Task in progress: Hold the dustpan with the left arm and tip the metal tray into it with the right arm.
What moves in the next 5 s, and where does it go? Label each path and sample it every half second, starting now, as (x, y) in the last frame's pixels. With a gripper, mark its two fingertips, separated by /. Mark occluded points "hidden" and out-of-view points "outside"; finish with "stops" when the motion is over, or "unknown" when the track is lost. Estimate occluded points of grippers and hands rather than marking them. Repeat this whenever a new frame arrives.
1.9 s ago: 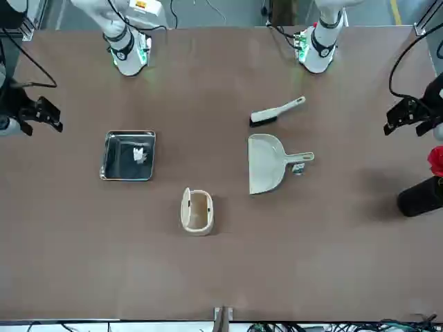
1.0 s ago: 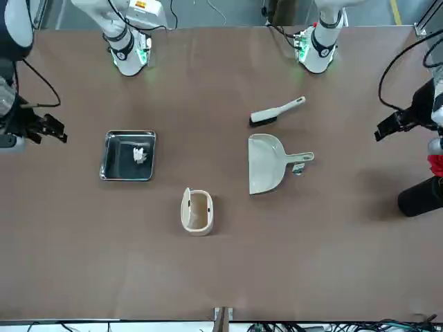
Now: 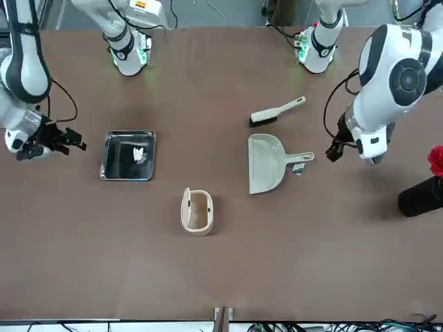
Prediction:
metal tray: (128, 156) (128, 156) (128, 156) (128, 156) (128, 156) (128, 155) (128, 153) (128, 152) (125, 158) (119, 155) (119, 147)
pale green dustpan: (271, 163) (271, 163) (271, 163) (271, 163) (271, 163) (271, 163) (271, 163) (271, 163) (268, 167) (247, 156) (222, 149)
crumpled white paper: (140, 155) (140, 155) (140, 155) (140, 155) (140, 155) (140, 154) (140, 152) (140, 151) (136, 157) (131, 153) (134, 147)
left gripper: (86, 145)/(84, 150) (92, 149)/(90, 154) (99, 153)/(96, 159) (105, 157)/(102, 163) (107, 158)/(104, 164) (107, 158)/(105, 163) (107, 157)/(105, 161) (107, 156)/(105, 161) (103, 164)/(100, 167) (94, 162)/(91, 164) (92, 154)/(89, 157)
right gripper: (327, 154)/(334, 161) (319, 156)/(324, 166) (311, 158)/(314, 170) (302, 160)/(305, 174) (301, 159)/(303, 173) (300, 158)/(302, 171) (301, 157)/(302, 167) (302, 158)/(303, 168) (301, 163)/(302, 173) (278, 152)/(279, 162) (252, 145)/(253, 155)

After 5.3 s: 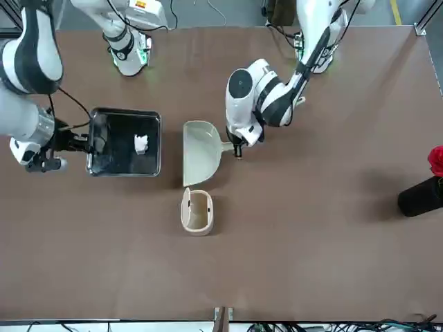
metal tray: (125, 142) (146, 129) (156, 131) (158, 142) (161, 147) (165, 148) (161, 151) (152, 151) (133, 138) (112, 138) (101, 144)
pale green dustpan: (206, 151) (199, 154) (197, 156) (197, 157) (197, 157) (197, 158) (197, 158) (199, 156) (211, 153) (234, 155) (250, 172)
crumpled white paper: (141, 144) (171, 143) (183, 145) (182, 150) (186, 151) (194, 150) (201, 150) (204, 148) (217, 146) (240, 149) (256, 164)
left gripper: (96, 148)/(93, 151) (123, 122)/(121, 126) (137, 117)/(134, 121) (143, 126)/(139, 130) (148, 127)/(144, 131) (153, 124)/(149, 127) (150, 126)/(146, 129) (136, 136)/(133, 139) (107, 130)/(104, 134) (81, 136)/(78, 139) (72, 143)/(69, 147)
right gripper: (237, 147)/(238, 156) (230, 150)/(231, 159) (227, 151)/(228, 161) (228, 151)/(228, 162) (228, 152)/(229, 162) (228, 152)/(229, 163) (228, 153)/(229, 163) (230, 150)/(230, 160) (243, 149)/(244, 160) (267, 154)/(268, 165) (289, 169)/(290, 179)

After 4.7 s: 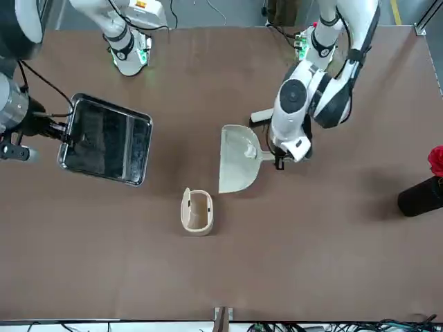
metal tray: (105, 140) (99, 146) (103, 153) (114, 160) (120, 164) stops
pale green dustpan: (245, 158) (253, 181) (251, 208) (243, 224) (236, 235) (229, 237) (222, 235) (219, 234) (216, 234) (214, 234) (210, 230)
crumpled white paper: (251, 151) (259, 172) (258, 199) (250, 216) (243, 225) (233, 221) (224, 214) (223, 214) (221, 214) (218, 215) (216, 212)
left gripper: (73, 138)/(71, 142) (70, 146)/(68, 150) (78, 156)/(75, 159) (91, 164)/(89, 168) (96, 166)/(94, 171) (96, 165)/(94, 171) (88, 157)/(87, 164) (74, 139)/(72, 146) (60, 122)/(58, 128) (58, 115)/(56, 121) (57, 114)/(55, 119)
right gripper: (279, 158)/(280, 168) (296, 177)/(297, 187) (296, 204)/(298, 215) (287, 221)/(288, 231) (279, 227)/(279, 236) (270, 227)/(270, 237) (262, 225)/(263, 235) (258, 225)/(260, 234) (254, 224)/(256, 234) (251, 224)/(254, 234) (246, 222)/(249, 232)

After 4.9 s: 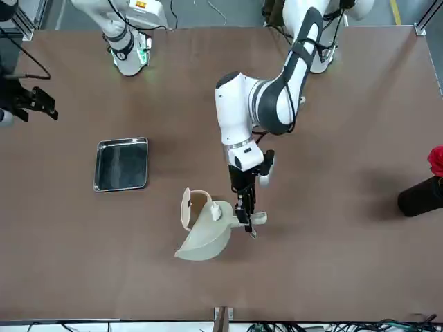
pale green dustpan: (210, 230) (209, 230) (210, 229) (209, 226) (209, 225) (208, 225) (206, 225) (225, 240) (260, 219) (272, 186) (277, 164)
crumpled white paper: (216, 212) (215, 212) (216, 211) (216, 208) (214, 208) (202, 207) (194, 207) (195, 212) stops
left gripper: (58, 114)/(56, 120) (53, 111)/(51, 117) (49, 109)/(47, 115) (49, 109)/(47, 114) (48, 110)/(46, 115) (47, 112)/(45, 118) (48, 115)/(46, 121) stops
right gripper: (246, 222)/(249, 232) (245, 221)/(248, 231) (246, 220)/(249, 229) (245, 217)/(247, 227) (242, 215)/(245, 225) (239, 213)/(242, 223) (237, 212)/(239, 222) (264, 223)/(267, 234) (304, 204)/(305, 214) (310, 174)/(309, 183) (312, 155)/(310, 165)

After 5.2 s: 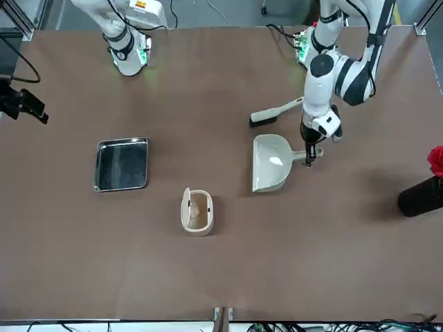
left gripper: (48, 118)/(46, 124) (47, 120)/(44, 126) (45, 128)/(42, 134) (44, 130)/(42, 136) (45, 130)/(42, 136) (50, 126)/(48, 132) (55, 122)/(52, 129) stops
right gripper: (311, 154)/(309, 164) (313, 158)/(311, 166) (312, 169)/(311, 178) (311, 171)/(310, 181) (309, 171)/(309, 181) (308, 171)/(308, 182) (305, 175)/(307, 185) (310, 187)/(314, 194) (324, 184)/(329, 192) (350, 177)/(356, 183) (375, 170)/(384, 174)

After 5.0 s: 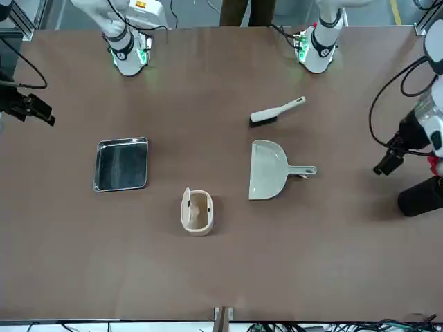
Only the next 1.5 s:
right gripper: (375, 170)/(384, 174) (368, 156)/(375, 161) (361, 142)/(365, 148) (356, 131)/(358, 138)

